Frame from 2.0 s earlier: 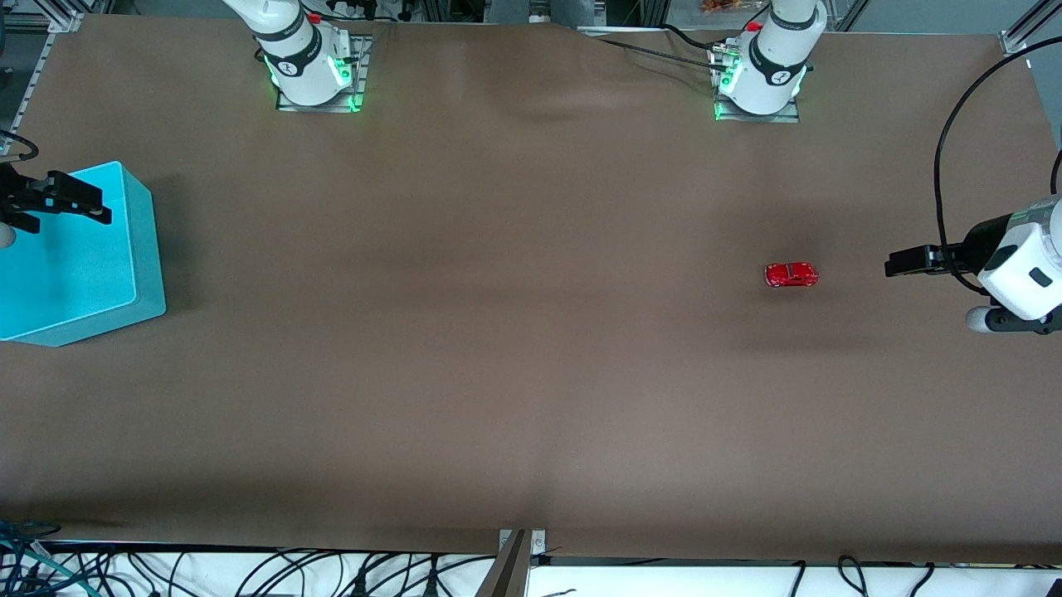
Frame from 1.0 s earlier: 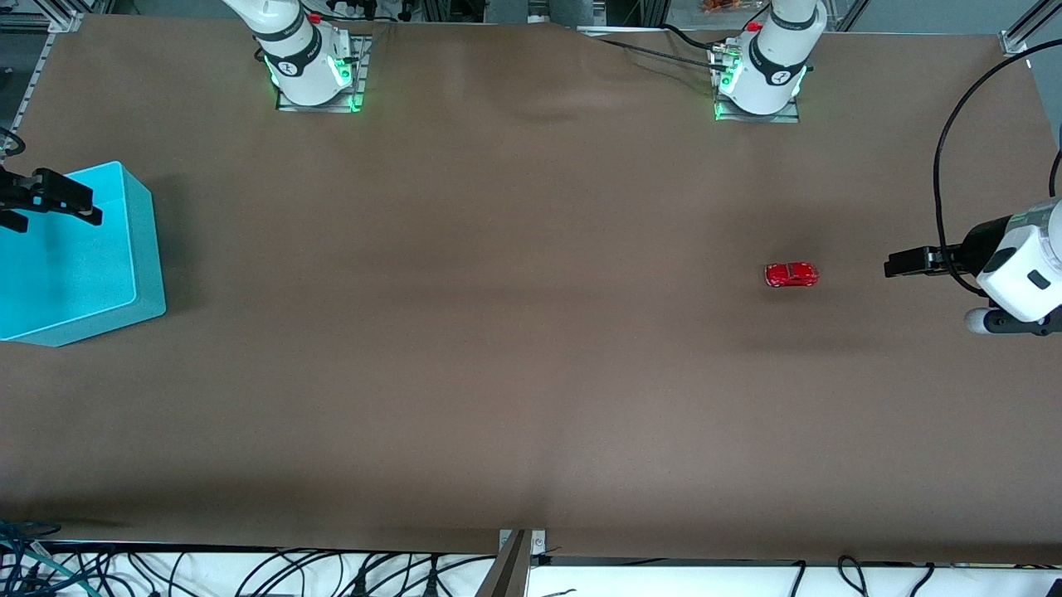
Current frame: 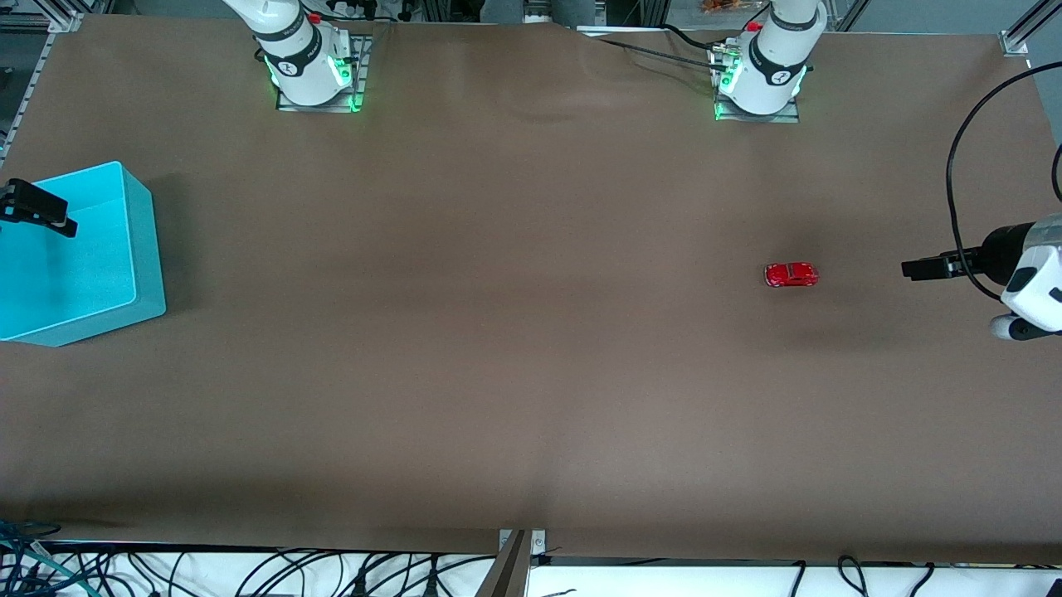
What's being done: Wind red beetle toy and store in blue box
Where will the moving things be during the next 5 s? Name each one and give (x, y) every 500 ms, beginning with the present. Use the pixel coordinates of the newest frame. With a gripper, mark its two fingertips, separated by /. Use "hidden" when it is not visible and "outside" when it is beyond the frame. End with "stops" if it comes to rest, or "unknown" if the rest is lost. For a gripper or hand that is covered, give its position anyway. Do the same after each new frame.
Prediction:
red beetle toy car: (792, 275) (792, 275) (792, 275) (792, 275) (792, 275) (790, 269) (781, 278) (744, 279) (731, 283) (745, 285) (766, 285)
robot's left gripper: (893, 288)/(939, 260) (852, 316)/(870, 272) (822, 307)/(831, 263) (797, 291)/(803, 249) (794, 281)/(798, 250) (794, 279)/(796, 259) (763, 292)/(765, 271) (736, 286)/(737, 266) (737, 292)/(739, 272) (761, 293)/(763, 273) (782, 294)/(784, 274)

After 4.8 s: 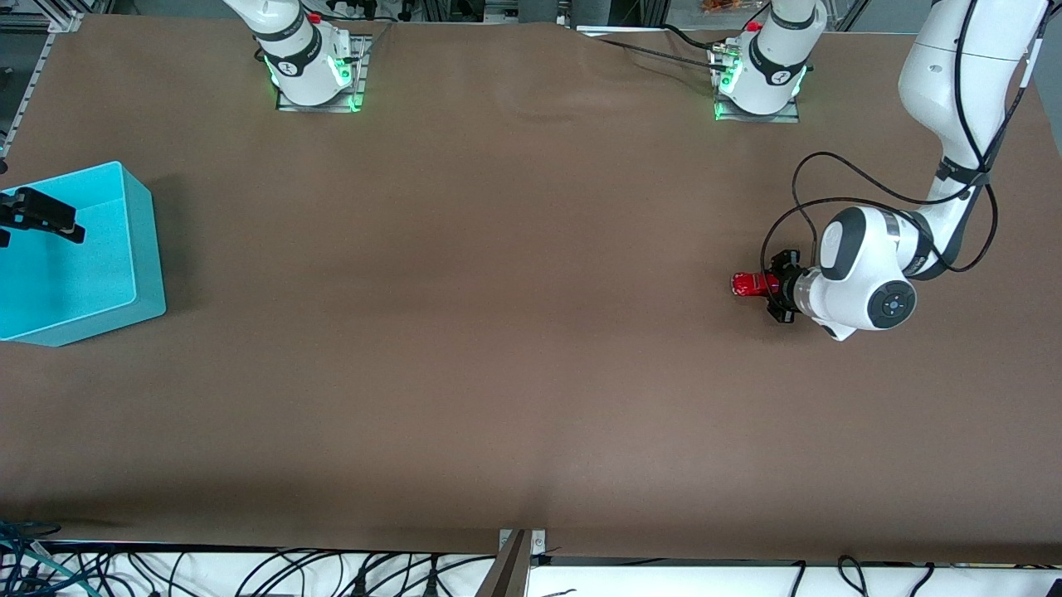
red beetle toy car: (758, 285) (778, 285) (800, 285) (812, 286) (818, 287) (823, 289) (768, 280) (582, 233) (352, 178) (190, 146) (84, 127)
robot's left gripper: (775, 293)/(776, 273) (799, 294)/(802, 274) (815, 295)/(818, 275) (821, 296)/(824, 276) (826, 296)/(829, 277) (824, 314)/(829, 280) (825, 317)/(830, 284) (837, 325)/(844, 290) (833, 316)/(850, 282) (833, 327)/(861, 288) (843, 328)/(883, 297)

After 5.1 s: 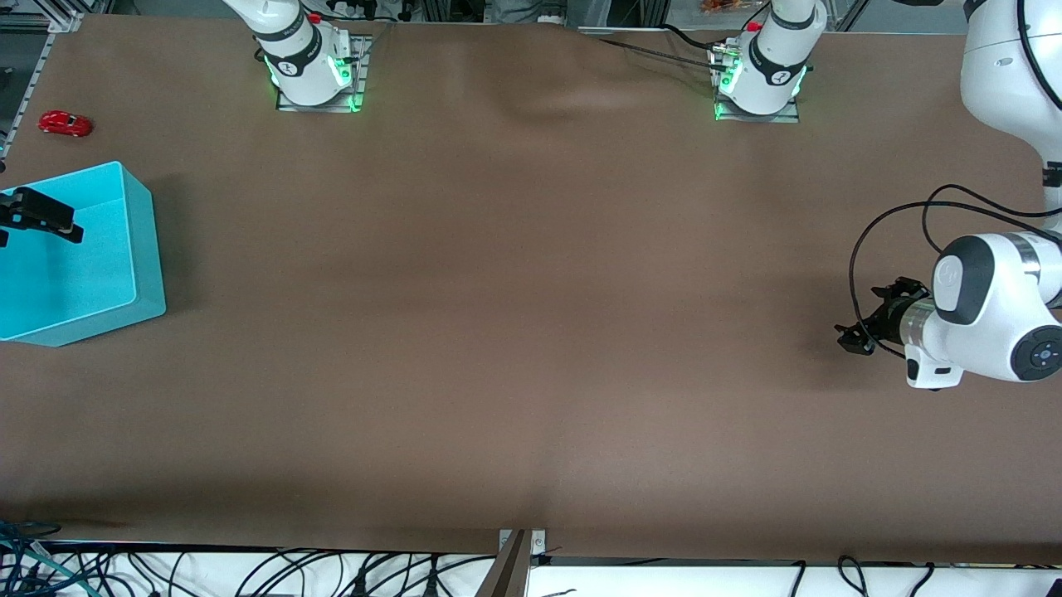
red beetle toy car: (65, 124) (35, 119) stops
robot's left gripper: (847, 326)/(889, 299) (866, 333)/(916, 320) (876, 335)/(927, 326) (883, 323)/(935, 316) (877, 322)/(929, 315) stops
robot's right gripper: (8, 241)/(76, 238) (8, 241)/(76, 238) (10, 242)/(79, 238) (2, 226)/(71, 223) outside/(52, 212) outside outside outside outside outside outside

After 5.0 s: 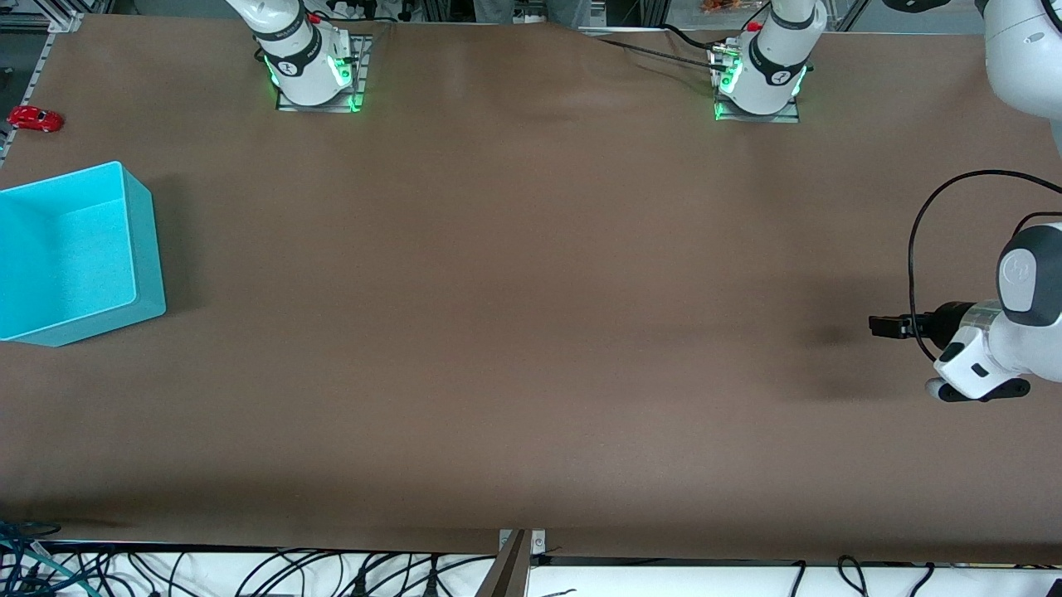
robot's left gripper: (872, 321)/(923, 318) (872, 321)/(923, 318) (872, 321)/(923, 318) (872, 321)/(923, 318) (872, 321)/(923, 318) (872, 321)/(923, 318) (872, 321)/(923, 318) (872, 321)/(923, 318) (891, 309)/(946, 308) (869, 304)/(926, 307) (871, 303)/(928, 308)
robot's right gripper: outside outside outside outside outside (22, 114)/(6, 146) (32, 111)/(17, 143) (46, 95)/(33, 128) (41, 83)/(31, 116) (36, 95)/(27, 129) (35, 99)/(27, 133)

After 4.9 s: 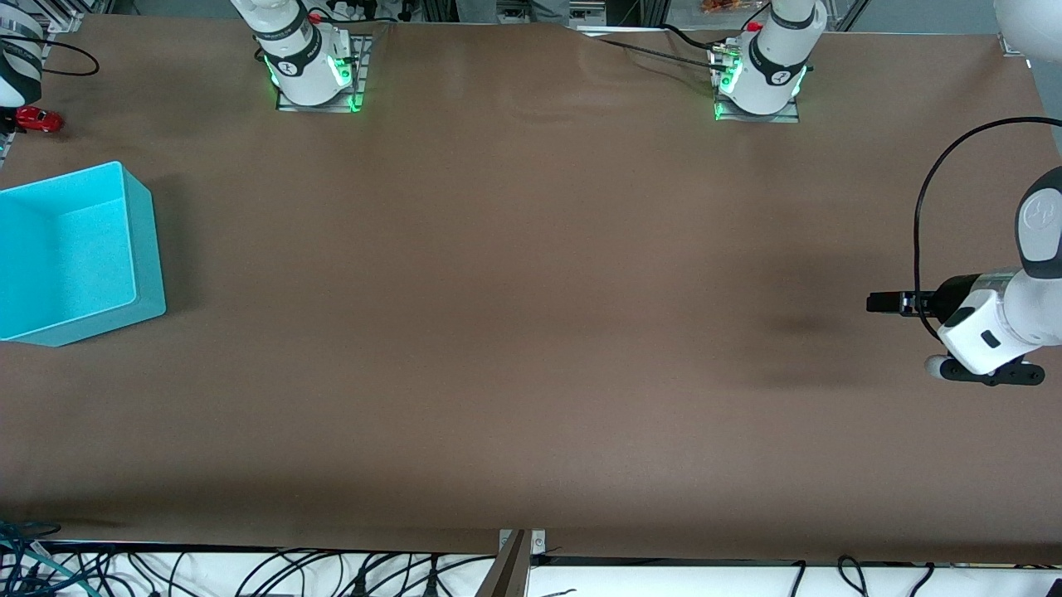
red beetle toy car: (35, 119) (35, 119) (35, 119) (35, 119) (34, 118) (27, 122) (16, 125) (0, 121) hidden hidden hidden
robot's left gripper: (871, 302)/(928, 307) (872, 308)/(934, 316) (863, 308)/(926, 318) (858, 308)/(921, 320) (844, 306)/(906, 319) (838, 304)/(899, 319) stops
robot's right gripper: (33, 99)/(25, 133) (42, 97)/(34, 130) (36, 98)/(28, 132) (39, 102)/(32, 129) (35, 109)/(30, 125) (25, 118)/(20, 134) outside outside outside outside outside

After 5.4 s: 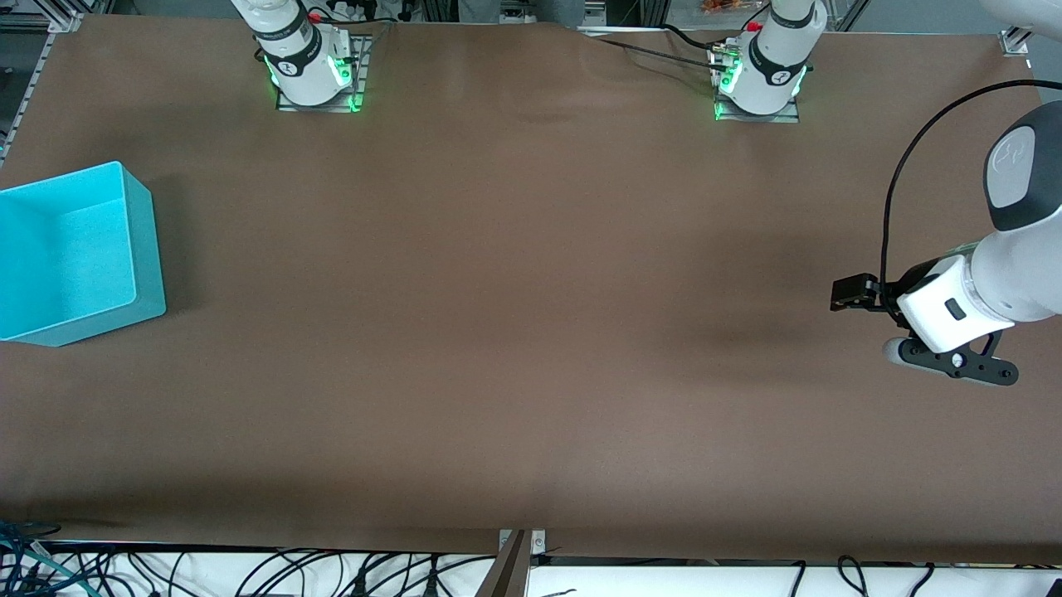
red beetle toy car: hidden hidden hidden (10, 252) (27, 259) (47, 261) (61, 257) (80, 252) (90, 251) stops
robot's right gripper: outside outside outside (11, 256)/(31, 255) (34, 262)/(54, 260) (48, 261)/(69, 260) (71, 252)/(91, 252) (83, 251)/(102, 250) (71, 247)/(101, 246) (37, 239)/(81, 239) (4, 225)/(50, 228)

